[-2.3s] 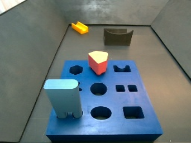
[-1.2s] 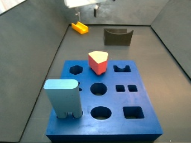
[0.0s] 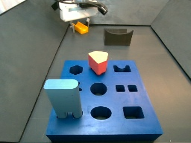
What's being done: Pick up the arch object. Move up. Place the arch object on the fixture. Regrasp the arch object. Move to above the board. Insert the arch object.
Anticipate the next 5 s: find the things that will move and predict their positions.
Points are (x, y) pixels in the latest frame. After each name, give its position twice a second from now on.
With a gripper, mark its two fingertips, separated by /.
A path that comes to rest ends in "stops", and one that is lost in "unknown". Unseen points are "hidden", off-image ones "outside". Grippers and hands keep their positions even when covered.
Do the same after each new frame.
yellow arch block: (80, 28) (79, 28) (79, 28) (78, 28) (79, 24) (79, 19) (79, 14) (78, 9) (78, 3) (77, 0) hidden
gripper: (87, 29)/(75, 33) (85, 31)/(78, 33) (84, 31)/(79, 32) (84, 31)/(79, 32) (84, 27)/(79, 29) (84, 22)/(78, 23) (84, 17)/(78, 19) (84, 12)/(78, 13) (83, 6)/(77, 7) outside outside/(82, 0)

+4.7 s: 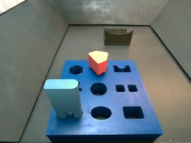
yellow arch block: hidden (90, 0) (97, 1) (106, 2) (114, 1) (119, 3) (120, 6) (119, 18) (119, 29) (119, 32) (118, 32)
gripper: outside (93, 1)/(85, 2) (103, 4)/(94, 4) (112, 5)/(103, 5) (120, 4)/(110, 4) (126, 4)/(117, 4) (126, 6)/(117, 6) (124, 21)/(116, 21) (123, 33)/(116, 33) (128, 33)/(111, 33) (131, 21)/(113, 21)

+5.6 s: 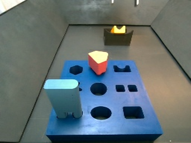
yellow arch block: (118, 32) (118, 32) (118, 32) (118, 32) (118, 32) (118, 32) (118, 32) (118, 32) (118, 32) (118, 32) (118, 28)
gripper: (136, 6)/(115, 5) (137, 1)/outside (136, 1)/outside (135, 1)/outside outside outside outside (130, 8)/(110, 7) (127, 21)/(109, 21) (126, 31)/(109, 31) (123, 27)/(116, 27)

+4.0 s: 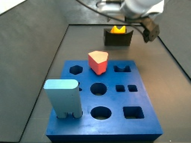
yellow arch block: (118, 32) (118, 32) (118, 28) (122, 12) (124, 1) hidden hidden hidden hidden hidden hidden
gripper: (127, 21)/(109, 21) (126, 31)/(109, 31) (123, 27)/(116, 27) (127, 12)/(119, 11) outside outside outside outside outside outside outside

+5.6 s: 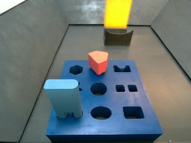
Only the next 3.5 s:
yellow arch block: (118, 8) (126, 25) (129, 38) (126, 47) (126, 52) (126, 54) (125, 55) (124, 55)
gripper: outside (136, 20)/(120, 19) (136, 36)/(122, 36) (133, 45)/(119, 44) (133, 51)/(120, 50) (133, 52)/(120, 51) (133, 52)/(120, 51) (129, 58)/(117, 58)

